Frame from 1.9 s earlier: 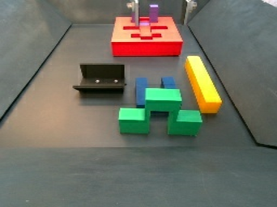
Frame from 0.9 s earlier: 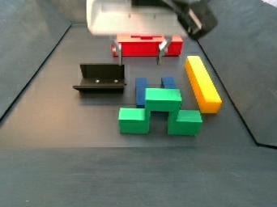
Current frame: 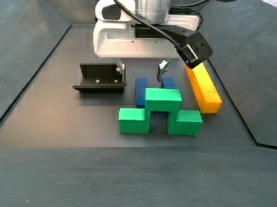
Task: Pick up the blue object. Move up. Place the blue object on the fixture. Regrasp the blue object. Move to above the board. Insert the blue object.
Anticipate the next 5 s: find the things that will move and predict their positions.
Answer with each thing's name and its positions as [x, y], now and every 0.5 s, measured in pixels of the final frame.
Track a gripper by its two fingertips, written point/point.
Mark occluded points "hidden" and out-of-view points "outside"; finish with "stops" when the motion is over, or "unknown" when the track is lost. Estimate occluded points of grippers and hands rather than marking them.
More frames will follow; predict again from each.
blue U-shaped block: [157, 96] [157, 96] [157, 96] [157, 95] [159, 95] [161, 94] [165, 93] [166, 93] [165, 92] [166, 91] [169, 84]
gripper: [124, 79]/[156, 80] [122, 78]/[154, 78] [123, 84]/[154, 84] [125, 83]/[156, 83] [129, 86]/[159, 85] [132, 86]/[162, 85] [138, 85]/[156, 85] [141, 85]/[154, 85] [141, 85]/[154, 85] [141, 85]/[155, 85] [142, 72]/[157, 71]

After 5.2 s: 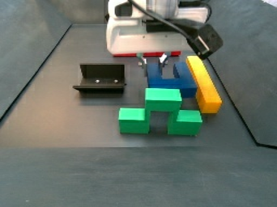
blue U-shaped block: [171, 80] [170, 78] [169, 75] [157, 61] [143, 45] [129, 48] [115, 45] [101, 36] [95, 36] [96, 48] [96, 57]
gripper: [144, 74]/[158, 74] [148, 81]/[162, 80] [146, 75]/[159, 73] [132, 47]/[146, 46] [118, 36]/[132, 36] [105, 37]/[119, 37] [92, 35]/[107, 35] [80, 14]/[96, 16] [71, 19]/[87, 22] [75, 34]/[90, 35] [74, 46]/[89, 47]

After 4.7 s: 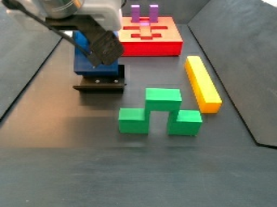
blue U-shaped block: [96, 54] [95, 59] [98, 64] [100, 66] stops
gripper: [75, 40]/[90, 41] [74, 47]/[89, 48] [77, 49]/[91, 50] [73, 52]/[104, 53] [69, 28]/[100, 31] [72, 21]/[101, 24] [56, 19]/[87, 24] [44, 10]/[79, 17] [50, 26]/[82, 31] [43, 32]/[77, 37] [49, 16]/[83, 22]

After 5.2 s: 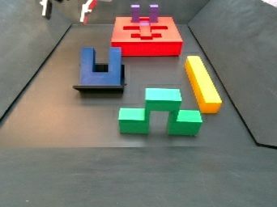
blue U-shaped block: [101, 67] [101, 67] [101, 67] [101, 67] [101, 67] [101, 67] [101, 66] [101, 65] [100, 58] [94, 43] hidden
gripper: [46, 17]/[81, 22] [53, 29]/[86, 30] [66, 36]/[98, 31] [67, 47]/[98, 43] [65, 46]/[98, 44] [71, 57]/[101, 55] [79, 57]/[93, 55] [80, 57]/[94, 55] [82, 56]/[95, 55] [78, 53]/[92, 52] outside

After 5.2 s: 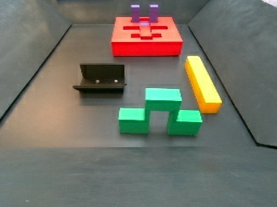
blue U-shaped block: hidden hidden hidden hidden hidden hidden hidden [140, 4] [145, 10] [147, 13] [147, 14]
gripper: outside outside outside outside outside outside outside outside [124, 3]/[137, 3] [125, 4]/[137, 4] [125, 6]/[137, 6]

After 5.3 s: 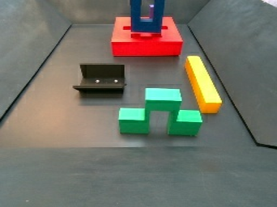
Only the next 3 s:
blue U-shaped block: [147, 14] [144, 14] [145, 15] [148, 19] [148, 22] [148, 29] [147, 34]
gripper: [128, 2]/[140, 3] [123, 2]/[135, 2] [125, 3]/[137, 4] [129, 6]/[140, 7] [129, 10]/[141, 11] [130, 18]/[141, 19] [130, 24]/[141, 25]

